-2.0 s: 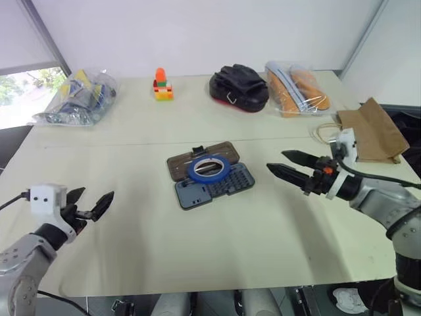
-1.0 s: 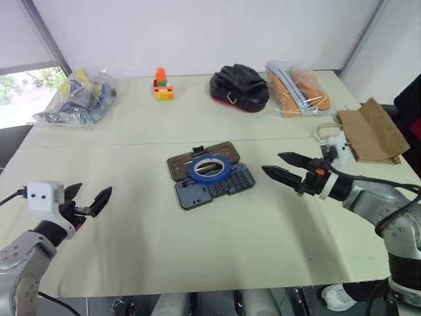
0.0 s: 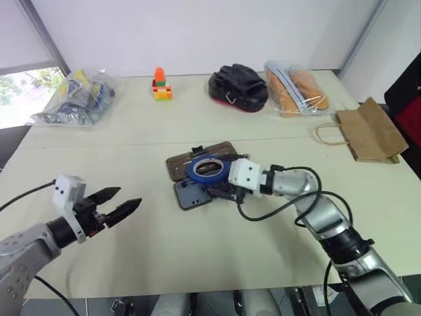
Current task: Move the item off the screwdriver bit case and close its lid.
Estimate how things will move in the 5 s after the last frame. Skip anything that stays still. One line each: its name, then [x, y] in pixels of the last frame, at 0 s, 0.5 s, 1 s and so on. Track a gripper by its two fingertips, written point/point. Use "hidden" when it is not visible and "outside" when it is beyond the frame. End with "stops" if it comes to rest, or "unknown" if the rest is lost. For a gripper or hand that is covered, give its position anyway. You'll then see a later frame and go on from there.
blue tape roll: [209, 169] [208, 165] [230, 142] [287, 102] [327, 136] [320, 144] stops
gray screwdriver bit case with tinted lid: [209, 175] [208, 175] [207, 174] [206, 172] [206, 172] [206, 172] [207, 172] [209, 171] [210, 171] [209, 205] [209, 205]
left gripper: [121, 188]/[142, 198] [120, 191]/[142, 200] [123, 188]/[146, 198] [136, 178]/[157, 190] [154, 169]/[174, 183] [143, 163]/[163, 175] [152, 155]/[167, 165] [165, 155]/[173, 161] [179, 155]/[180, 158] [187, 171]/[188, 173] [188, 170]/[187, 176]
right gripper: [213, 157]/[205, 189] [206, 156]/[201, 176] [222, 140]/[222, 144] [280, 100]/[280, 105] [330, 122]/[318, 142] [327, 103]/[299, 126] [293, 117]/[269, 138] [278, 131]/[256, 152] [263, 145]/[242, 165] [263, 156]/[245, 177] [263, 161]/[247, 184]

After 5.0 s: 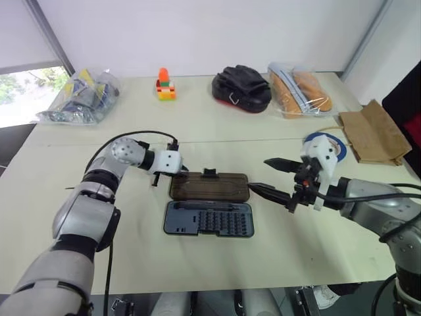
left gripper: [188, 170]/[187, 176] [182, 132]/[189, 152] [167, 205]/[167, 208] [175, 217]/[174, 219] [176, 217]/[176, 219] [180, 217]/[180, 219] [185, 221]/[185, 224] [185, 216]/[185, 219] [168, 171]/[168, 173] [173, 207]/[173, 210] [178, 211]/[178, 214]
right gripper: [263, 161]/[247, 184] [261, 164]/[245, 187] [257, 158]/[244, 177] [248, 157]/[236, 178] [241, 161]/[230, 182] [242, 162]/[232, 182] [238, 163]/[232, 177] [237, 165]/[237, 168] [239, 156]/[239, 159] [246, 141]/[237, 161] [232, 161]/[226, 179]

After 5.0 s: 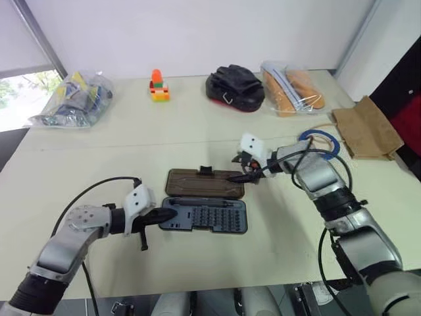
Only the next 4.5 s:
gray screwdriver bit case with tinted lid: [204, 201] [201, 200] [202, 196] [204, 191] [204, 189] [204, 192] [205, 198] stops
left gripper: [178, 211]/[178, 214] [180, 213]/[180, 215] [177, 206]/[177, 208] [156, 165]/[156, 167] [164, 158]/[165, 160] [180, 159]/[181, 161] [183, 146]/[183, 148] [188, 142]/[188, 144] [201, 174]/[201, 176] [203, 184]/[202, 186]
right gripper: [232, 161]/[226, 179] [224, 164]/[221, 173] [219, 162]/[219, 165] [223, 158]/[223, 161] [222, 152]/[223, 161] [222, 152]/[222, 171] [226, 168]/[223, 184] [222, 201]/[222, 204] [207, 221]/[207, 223] [201, 216]/[201, 219]

